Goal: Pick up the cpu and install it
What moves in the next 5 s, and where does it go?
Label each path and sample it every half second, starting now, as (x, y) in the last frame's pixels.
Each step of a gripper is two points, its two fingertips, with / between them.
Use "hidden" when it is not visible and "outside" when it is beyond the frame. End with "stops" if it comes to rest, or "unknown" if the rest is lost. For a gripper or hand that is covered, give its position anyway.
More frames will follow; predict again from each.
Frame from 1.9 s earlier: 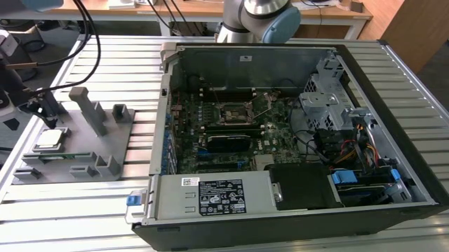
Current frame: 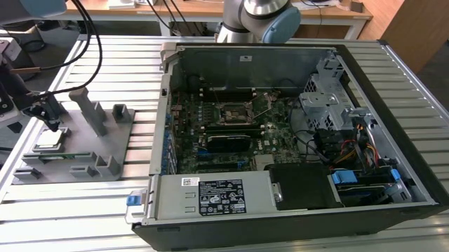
gripper: (53, 133)/(20, 135) (54, 134)/(21, 136) (55, 135)/(22, 137) (56, 136)/(24, 137) (57, 136)/(25, 139) (58, 137)/(26, 139) (59, 138)/(27, 140) (60, 139)/(28, 141) (60, 140)/(29, 142) (62, 140)/(30, 142) (63, 140)/(33, 141)

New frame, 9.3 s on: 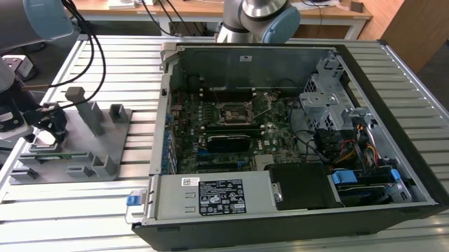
silver square CPU: (46, 138) (46, 138) (46, 138) (46, 138) (46, 138) (46, 138) (44, 137) (43, 135) (41, 133) (39, 131) (38, 130)
gripper: (59, 143)/(32, 144) (59, 143)/(32, 144) (59, 143)/(32, 144) (57, 144)/(34, 145) (56, 144)/(35, 145) (56, 144)/(36, 145) (55, 143)/(35, 144) (54, 142)/(33, 143) (53, 140)/(32, 141) (52, 139)/(30, 140) (50, 138)/(29, 138)

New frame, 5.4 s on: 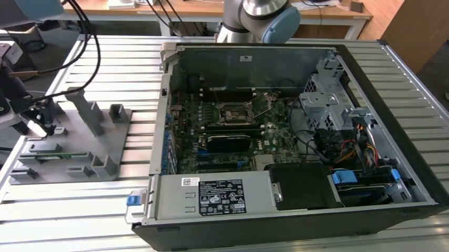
silver square CPU: (37, 129) (36, 128) (35, 127) (34, 126) (33, 125) (32, 125) (31, 124) (30, 123) stops
gripper: (49, 137)/(27, 137) (47, 135)/(26, 136) (47, 134)/(25, 135) (47, 134)/(25, 135) (45, 132)/(23, 133) (44, 131)/(22, 132) (43, 130)/(21, 131) stops

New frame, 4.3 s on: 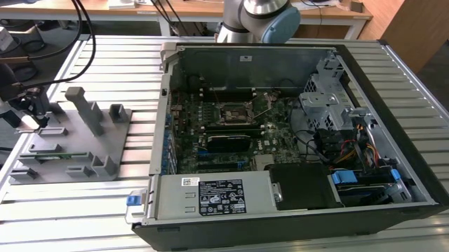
silver square CPU: (29, 122) (28, 121) (27, 120) (26, 119) (25, 118) (23, 117) (21, 114) (19, 112) (17, 110) (15, 108) (13, 106)
gripper: (42, 129)/(19, 130) (42, 128)/(19, 129) (41, 127)/(18, 128) (40, 126)/(17, 127) (39, 125)/(16, 126) (38, 124)/(14, 124) (36, 121)/(12, 122) (34, 119)/(10, 120) (32, 117)/(7, 117) (30, 115)/(5, 115) (28, 112)/(3, 113)

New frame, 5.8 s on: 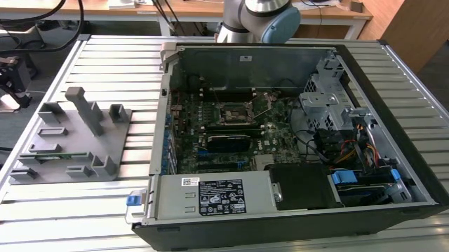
silver square CPU: (9, 102) (7, 100) (5, 98) (3, 96) (2, 94) hidden hidden hidden hidden hidden hidden
gripper: (25, 109)/outside (23, 107)/outside (21, 105)/outside (20, 103)/outside (18, 101)/outside (16, 99)/outside (13, 96)/outside (11, 94)/outside (8, 91)/outside (6, 88)/outside (4, 85)/outside

